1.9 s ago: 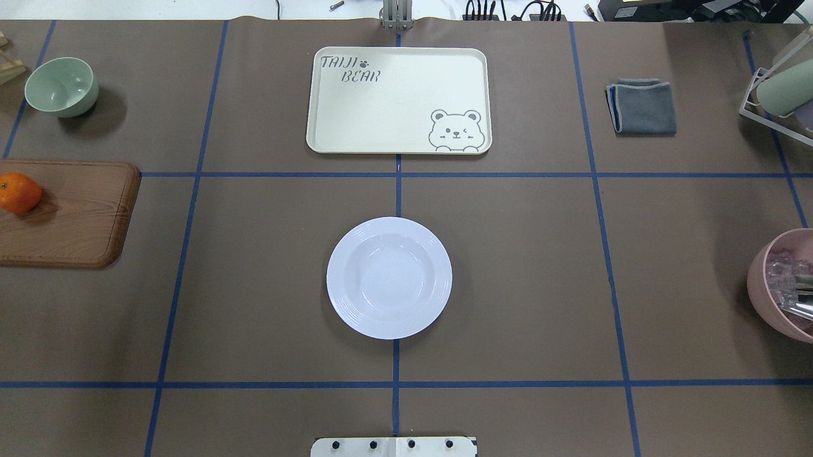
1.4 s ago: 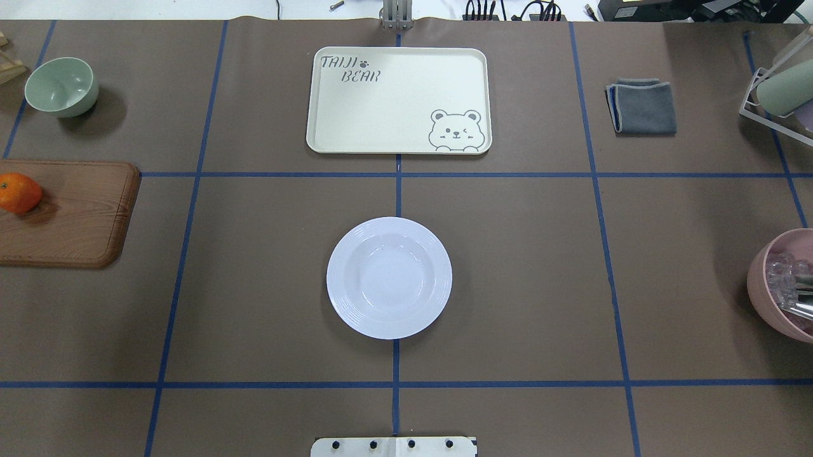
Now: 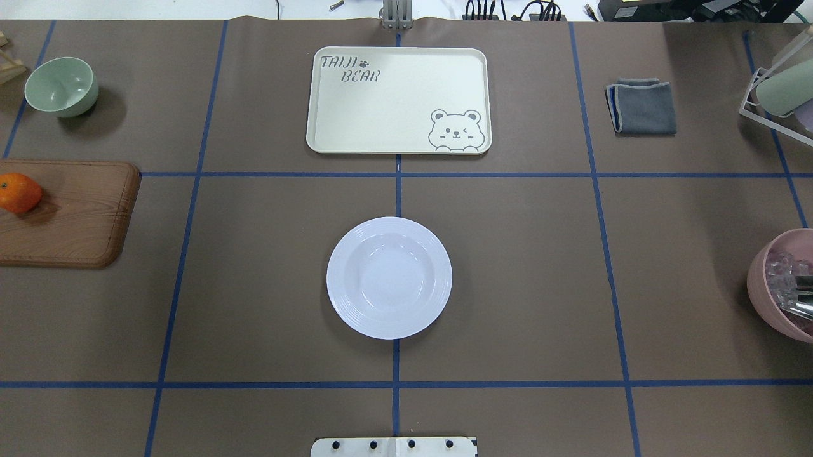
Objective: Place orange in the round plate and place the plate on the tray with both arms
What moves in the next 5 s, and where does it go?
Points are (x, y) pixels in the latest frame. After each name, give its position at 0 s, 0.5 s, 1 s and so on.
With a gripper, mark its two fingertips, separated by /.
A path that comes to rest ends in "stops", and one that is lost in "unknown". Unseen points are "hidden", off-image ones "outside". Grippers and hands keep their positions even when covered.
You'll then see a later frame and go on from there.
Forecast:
orange: (17, 193) (17, 193) (17, 193) (20, 191) (27, 187) (35, 180) (132, 177) (248, 190) (313, 231) (371, 271) (391, 281)
left gripper: outside (3, 168)/(4, 159) (14, 179)/(14, 170) (28, 189)/(27, 177) (41, 191)/(36, 175) (54, 190)/(47, 171) (143, 185)/(148, 168) (249, 196)/(267, 179) (309, 235)/(332, 220) (363, 273)/(389, 260) (375, 261)/(402, 248)
right gripper: outside (759, 132)/(750, 144) (723, 142)/(714, 155) (717, 145)/(708, 158) (715, 146)/(706, 158) (713, 146)/(703, 159) (675, 136)/(663, 151) (625, 123)/(612, 141) (586, 141)/(571, 156) (549, 163)/(533, 174) (525, 186)/(510, 195)

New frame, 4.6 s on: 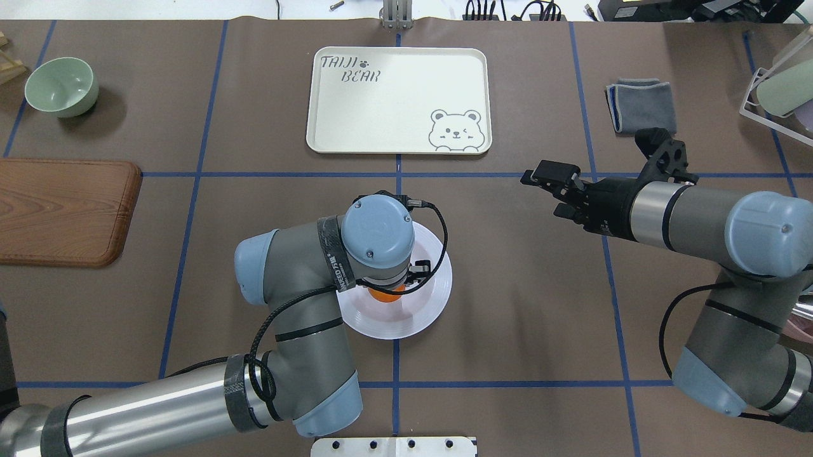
orange: (387, 283) (392, 280) (395, 278) (395, 278) (395, 278) (395, 278) (395, 278) (395, 278) (392, 276) (389, 274) (386, 266)
left gripper: (379, 284)/(405, 272) (374, 251)/(401, 238) (313, 195)/(335, 180) (136, 104)/(145, 87) outside outside outside outside outside outside outside
right gripper: (539, 169)/(522, 179) (519, 194)/(505, 201) (499, 221)/(487, 227) (477, 252)/(466, 255) (448, 278)/(440, 278) (439, 297)/(435, 297) (438, 302)/(434, 303) (430, 303)/(429, 306) (427, 302)/(426, 304) (424, 300)/(423, 302) (423, 286)/(422, 289)

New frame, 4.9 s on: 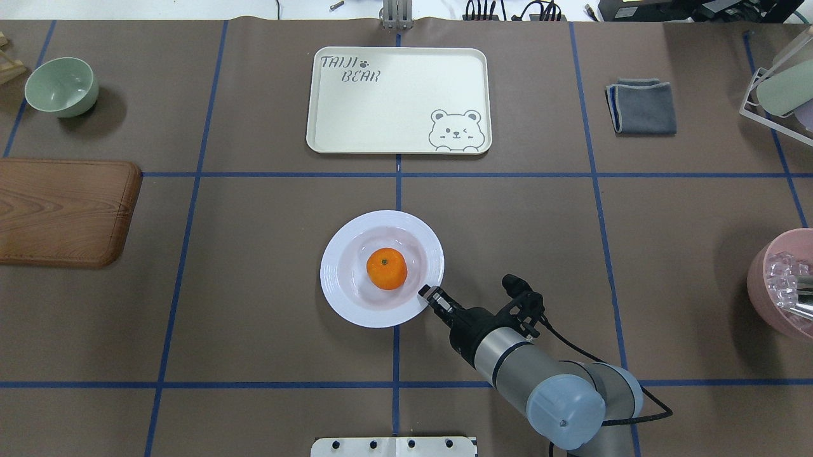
orange: (386, 268) (386, 256) (378, 213) (368, 167) (377, 134) (386, 102) (395, 70) stops
round white plate: (381, 268) (383, 257) (382, 220) (380, 180) (386, 147) (392, 113) (398, 79) (395, 82) (396, 89) stops
right gripper: (423, 289)/(422, 292) (423, 267)/(422, 271) (423, 233)/(422, 237) (423, 197)/(422, 201) (421, 159)/(420, 163) (420, 121)/(418, 125) (418, 83)/(417, 87) (412, 98)/(411, 102) (449, 135)/(446, 141) (541, 152)/(539, 161) (668, 152)/(669, 163)

